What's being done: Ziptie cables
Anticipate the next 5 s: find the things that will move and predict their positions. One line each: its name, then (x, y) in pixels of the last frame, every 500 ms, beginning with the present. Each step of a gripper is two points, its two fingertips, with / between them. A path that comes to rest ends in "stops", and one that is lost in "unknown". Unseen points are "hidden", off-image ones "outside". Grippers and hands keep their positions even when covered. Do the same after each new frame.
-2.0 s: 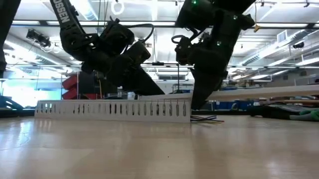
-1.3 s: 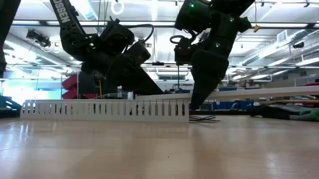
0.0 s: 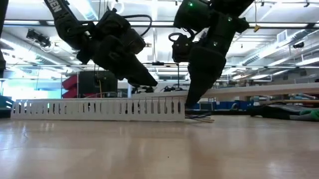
white slotted cable duct: (98, 109) (96, 109) (93, 109) (89, 108) (86, 108) (85, 108) stops
long white duct cover: (228, 92) (227, 92) (226, 92) (224, 91) (222, 91) stops
bundle of coloured cables: (116, 113) (113, 113) (110, 112) (106, 111) (104, 111) (103, 111) stops
left gripper: (157, 85)/(138, 87) (157, 84)/(138, 87) (157, 83)/(138, 87) (156, 84)/(138, 87) (155, 84)/(137, 88) (152, 84)/(136, 88) (131, 82)/(119, 84) (120, 89)/(112, 89) (112, 98)/(110, 96) (105, 107)/(108, 103) (104, 108)/(107, 103)
right gripper: (188, 107)/(191, 107) (187, 107)/(190, 107) (186, 106)/(189, 106) (185, 105)/(187, 105) (184, 105)/(186, 105) (183, 105)/(186, 105) (184, 105)/(186, 105) (184, 105)/(186, 105) stops

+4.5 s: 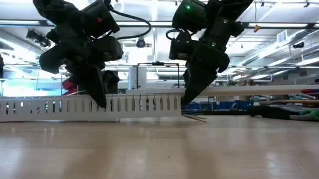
white slotted cable duct: (84, 108) (84, 108) (84, 108) (85, 108) (87, 107) (90, 100) (90, 99) (86, 107) (83, 111) stops
long white duct cover: (221, 91) (221, 91) (222, 91) (223, 91) (224, 92) (226, 96) (227, 96) (223, 104) (220, 105) stops
bundle of coloured cables: (102, 111) (101, 111) (102, 111) (103, 111) (104, 111) (107, 104) (107, 103) (104, 110) (100, 113) stops
left gripper: (105, 107)/(108, 103) (104, 108)/(107, 103) (104, 108)/(107, 104) (106, 108)/(109, 104) (107, 107)/(110, 103) (110, 102)/(113, 99) (111, 101)/(113, 98) (117, 96)/(120, 95) stops
right gripper: (183, 105)/(185, 105) (185, 104)/(183, 105) (186, 105)/(183, 105) (188, 105)/(184, 105) (190, 106)/(185, 106) (195, 107)/(189, 107) (195, 107)/(189, 107) (190, 115)/(186, 112) (186, 118)/(184, 114) stops

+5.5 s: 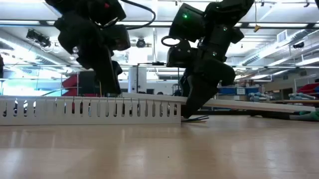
long white duct cover: (218, 104) (218, 104) (218, 104) (218, 104) (218, 104) (216, 102) (215, 98) (213, 98) (211, 98) (210, 97) (209, 96)
left gripper: (116, 95)/(120, 94) (118, 96)/(121, 95) (112, 109)/(116, 104) (113, 115)/(116, 109) (111, 124)/(113, 118) stops

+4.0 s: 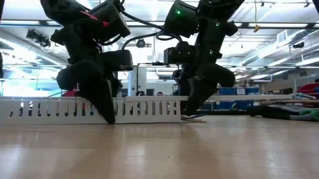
white slotted cable duct: (84, 110) (84, 110) (83, 110) (85, 109) (86, 108) (84, 108) (80, 109) (77, 110) (74, 110) (73, 110) (72, 110)
long white duct cover: (211, 98) (210, 97) (209, 96) (211, 93) (214, 92) (218, 91) (225, 90) (232, 89) (234, 91) (233, 94) (232, 98)
bundle of coloured cables: (102, 113) (101, 113) (101, 113) (103, 112) (104, 111) (102, 111) (99, 112) (96, 113) (94, 113) (92, 113) (91, 113)
left gripper: (112, 124)/(115, 118) (111, 123)/(114, 118) (111, 123)/(114, 117) (112, 121)/(115, 116) (114, 120)/(117, 115) (111, 121)/(115, 116) (106, 122)/(111, 117) (101, 123)/(108, 118) (101, 124)/(108, 118) (103, 124)/(111, 118) (106, 124)/(114, 118)
right gripper: (188, 116)/(181, 113) (186, 118)/(179, 114) (184, 120)/(178, 116) (188, 119)/(181, 115) (192, 117)/(184, 114) (197, 117)/(189, 113) (204, 116)/(195, 112) (211, 116)/(201, 111) (213, 117)/(203, 113) (212, 120)/(203, 116) (211, 123)/(202, 119)

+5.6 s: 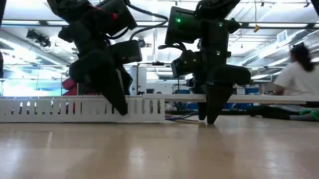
white slotted cable duct: (71, 110) (71, 110) (72, 110) (72, 110) (73, 110) (73, 110) (72, 110) (73, 110) (83, 103) (83, 111) (83, 111)
long white duct cover: (231, 99) (232, 99) (232, 102) (232, 102) (232, 101) (231, 100) (229, 101) (230, 100) (240, 86) (241, 101) (241, 101)
bundle of coloured cables: (90, 113) (91, 113) (92, 114) (92, 114) (93, 114) (93, 114) (92, 114) (93, 114) (103, 106) (103, 114) (103, 114)
left gripper: (125, 115)/(128, 110) (134, 111)/(135, 107) (137, 112)/(138, 108) (138, 112)/(139, 108) (139, 112)/(140, 108) (139, 112)/(140, 108) (137, 113)/(138, 109) (139, 112)/(140, 108) (154, 100)/(152, 98) (147, 103)/(146, 101) (118, 92)/(125, 89)
right gripper: (210, 124)/(202, 120) (209, 124)/(201, 120) (203, 123)/(195, 119) (192, 120)/(186, 117) (184, 117)/(180, 114) (176, 110)/(174, 109) (176, 102)/(172, 100) (176, 97)/(170, 96) (177, 98)/(173, 96) (178, 98)/(173, 96) (166, 87)/(164, 86)

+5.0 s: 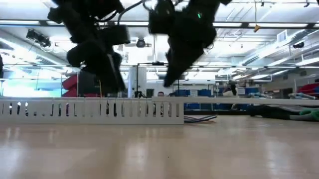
white slotted cable duct: (83, 111) (83, 111) (83, 111) (82, 111) (81, 111) (79, 111) (78, 111) (78, 111) (71, 110) stops
long white duct cover: (241, 101) (241, 101) (241, 101) (240, 101) (239, 101) (238, 101) (236, 101) (236, 101) (227, 101) (222, 100) (223, 100)
bundle of coloured cables: (103, 114) (103, 114) (103, 114) (102, 114) (100, 114) (99, 114) (98, 114) (98, 114) (91, 114) stops
left gripper: (118, 92)/(125, 89) (112, 98)/(120, 95) (106, 103)/(116, 101) (110, 102)/(120, 100) (116, 99)/(126, 98) (123, 104)/(131, 101) (129, 111)/(135, 105) (126, 114)/(132, 109) (127, 124)/(130, 117) (130, 124)/(132, 117) (131, 124)/(133, 117)
right gripper: (166, 87)/(164, 86) (171, 91)/(168, 90) (175, 95)/(172, 95) (174, 97)/(172, 96) (173, 98)/(170, 96) (170, 97)/(167, 96) (167, 95)/(165, 94) (171, 97)/(169, 96) (160, 97)/(158, 96) (150, 97)/(148, 95) (156, 84)/(154, 83)

